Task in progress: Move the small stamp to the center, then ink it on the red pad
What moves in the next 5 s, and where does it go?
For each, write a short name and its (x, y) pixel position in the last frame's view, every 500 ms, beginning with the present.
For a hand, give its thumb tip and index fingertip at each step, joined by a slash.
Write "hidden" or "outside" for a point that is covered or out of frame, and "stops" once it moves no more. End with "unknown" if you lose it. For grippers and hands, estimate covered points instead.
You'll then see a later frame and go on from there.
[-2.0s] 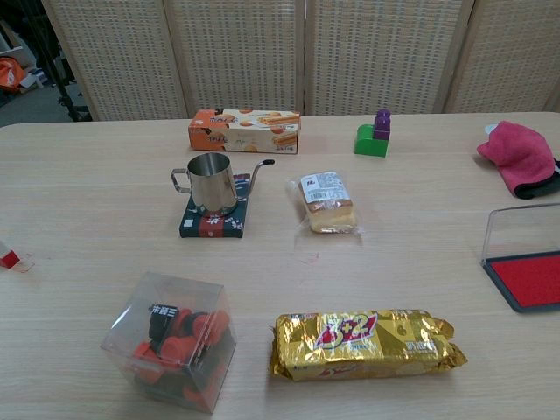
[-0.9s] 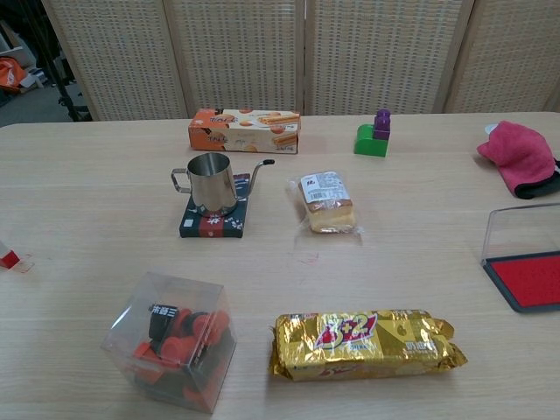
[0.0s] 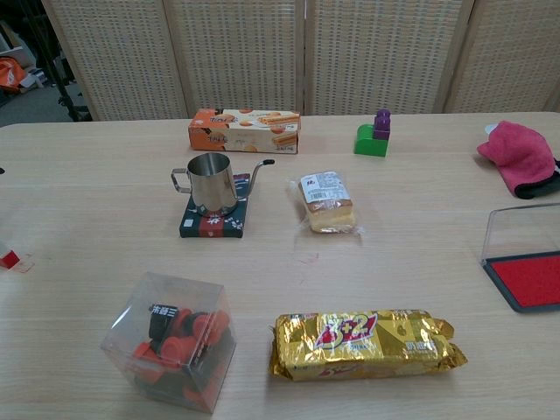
small white and red stamp: (3, 254) (3, 254) (3, 254) (23, 238) (141, 189) (277, 199) (287, 211) (290, 234) (284, 249) (282, 255) (281, 262)
left robot hand: (0, 245)/(0, 220) (0, 247)/(0, 226) (0, 247)/(0, 233) (15, 232)/(16, 218) (127, 183)/(134, 168) (267, 192)/(274, 175) (280, 207)/(284, 190) (283, 230)/(284, 213) (277, 247)/(281, 230) (275, 252)/(279, 235) (278, 256)/(282, 240)

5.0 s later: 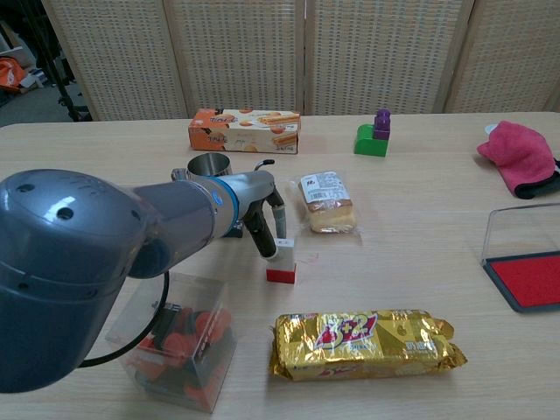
left robot hand: (278, 256)/(282, 240) (284, 260)/(293, 224) (313, 214)/(329, 171) (215, 80)/(246, 13) outside outside outside outside outside outside outside
right robot hand: outside outside outside outside outside (558, 184)/(514, 93) (435, 208)/(374, 120) (370, 247)/(333, 189) (324, 258)/(306, 215) (295, 264)/(288, 230) (287, 265)/(281, 236)

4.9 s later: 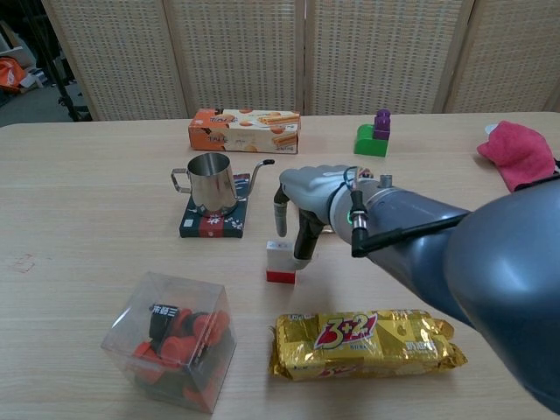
small white and red stamp: (281, 262) (281, 262) (281, 262) (281, 262) (280, 252) (307, 208) (502, 188) (548, 241) (545, 256) (536, 255) (538, 260)
right robot hand: (288, 265)/(282, 234) (284, 264)/(280, 240) (280, 263)/(276, 244) (278, 263)/(275, 246) (279, 253)/(274, 235) (308, 207)/(300, 188) (507, 183)/(495, 168) (557, 236)/(545, 221) (548, 249)/(540, 235) (542, 249)/(534, 235) (543, 254)/(536, 240)

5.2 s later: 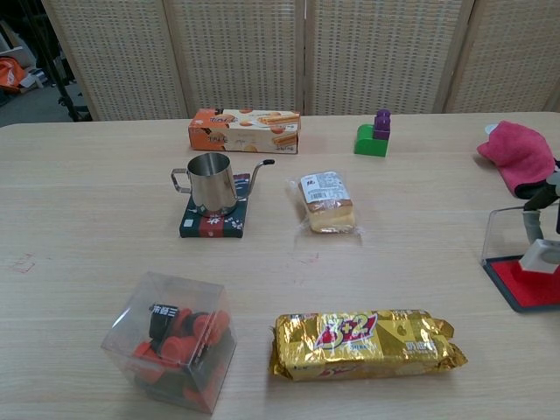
small white and red stamp: (539, 262) (541, 265) (551, 251) hidden hidden hidden hidden hidden hidden hidden hidden
right robot hand: (543, 256)/(536, 242) (543, 265)/(536, 249) (558, 249)/(552, 234) outside outside outside outside outside outside outside outside

